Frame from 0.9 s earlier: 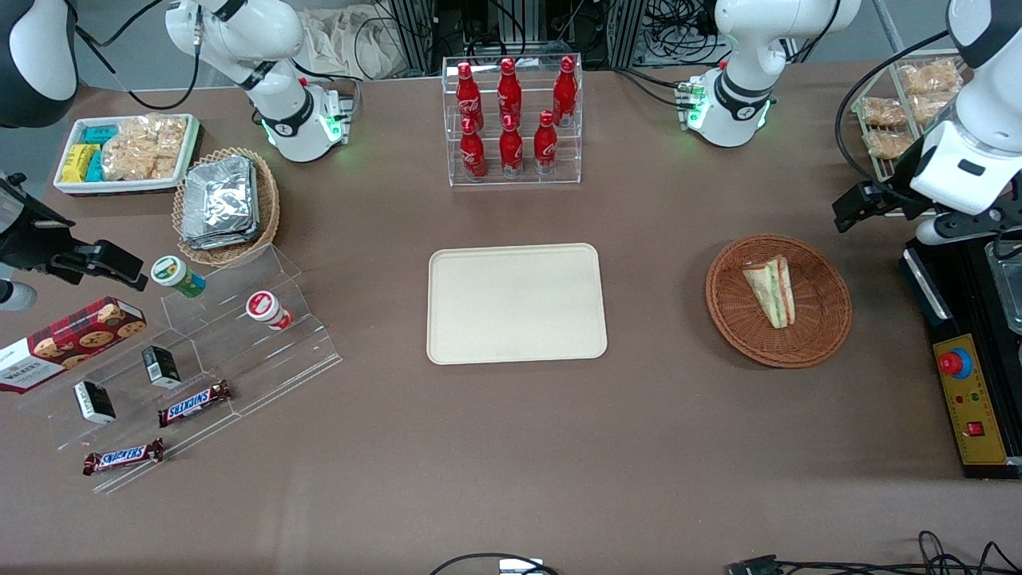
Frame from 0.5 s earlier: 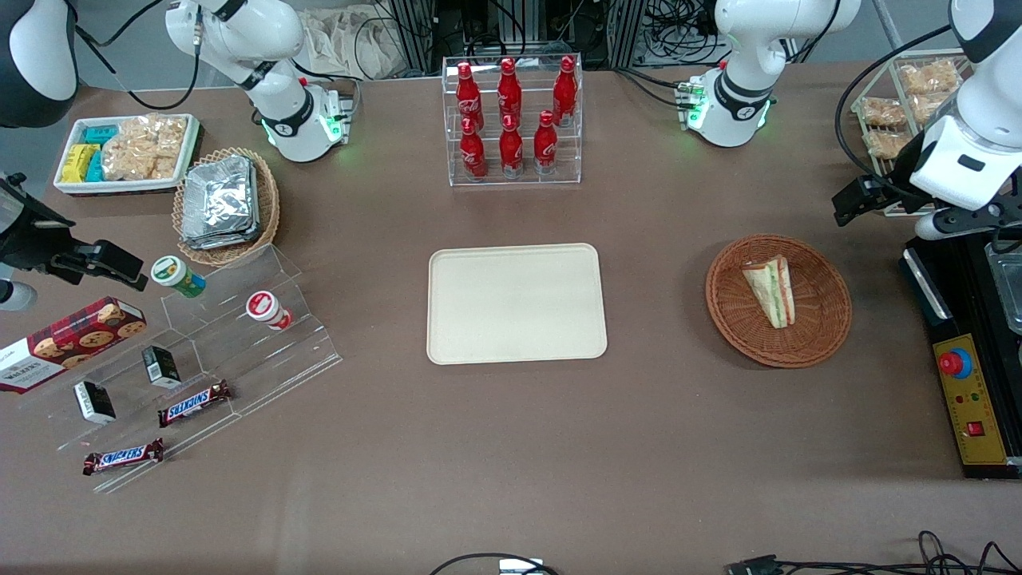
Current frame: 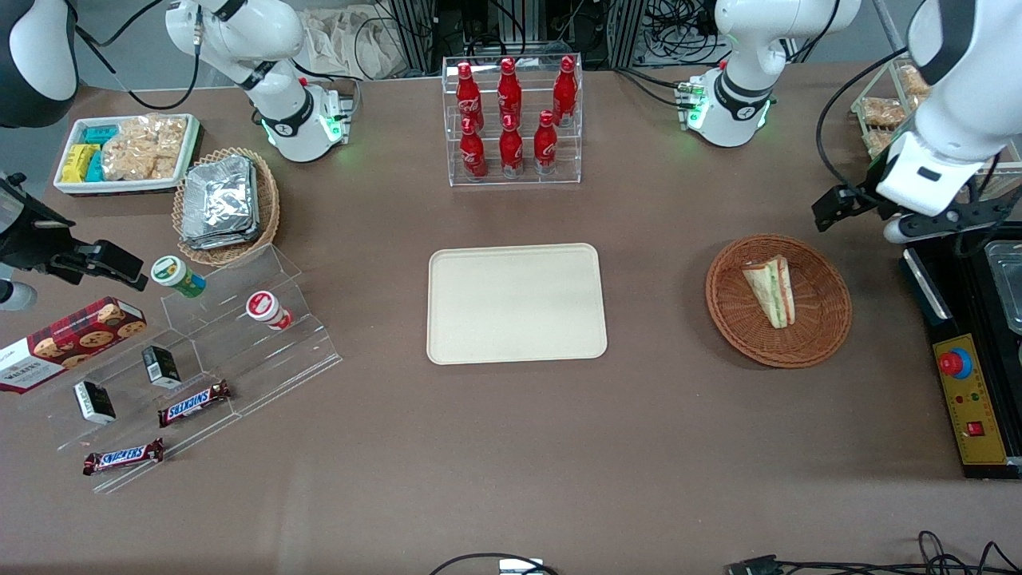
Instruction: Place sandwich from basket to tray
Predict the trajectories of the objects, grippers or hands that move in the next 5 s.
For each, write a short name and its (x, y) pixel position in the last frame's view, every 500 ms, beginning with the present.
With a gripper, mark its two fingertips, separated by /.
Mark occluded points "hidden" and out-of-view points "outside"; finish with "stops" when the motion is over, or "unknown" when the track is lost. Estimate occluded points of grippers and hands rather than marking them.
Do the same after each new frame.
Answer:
triangular sandwich: (773, 289) (773, 289) (773, 289) (773, 289) (776, 287) (801, 269) (857, 220) (763, 241) (669, 261) (586, 281) (579, 295)
gripper: (821, 228)/(878, 215) (792, 264)/(837, 252) (761, 290)/(800, 278) (753, 292)/(790, 282) (763, 291)/(777, 287) (792, 266)/(804, 262) (859, 213)/(870, 210) (768, 216)/(779, 214) (596, 229)/(605, 227) (574, 268)/(582, 267) (575, 289)/(583, 289)

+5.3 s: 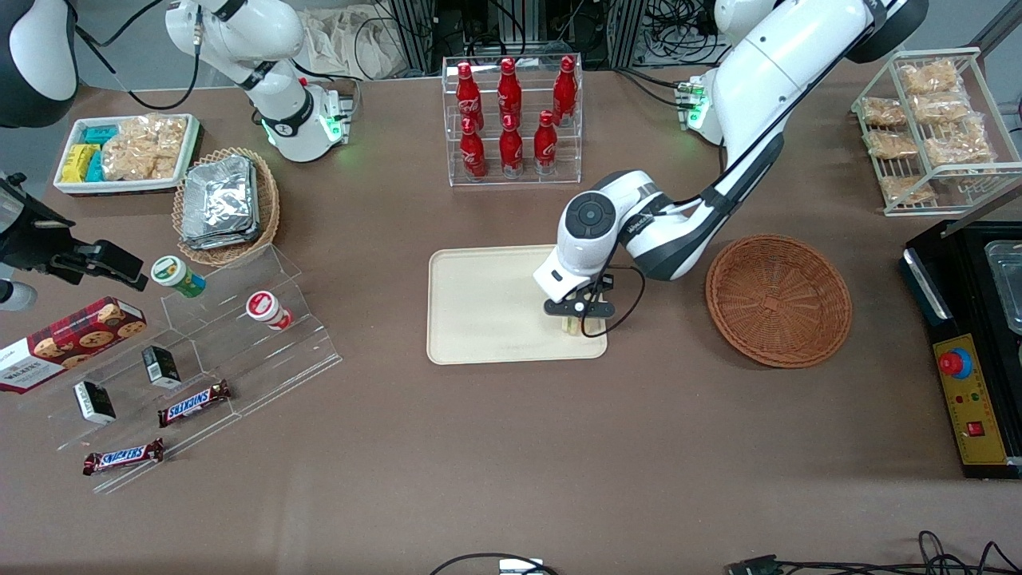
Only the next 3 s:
gripper: (573, 295)/(580, 295) (572, 298)/(579, 298) (560, 298)/(593, 297) (557, 305)/(600, 301) (626, 297)/(677, 282) (785, 258)/(842, 244) (849, 241)/(908, 230)

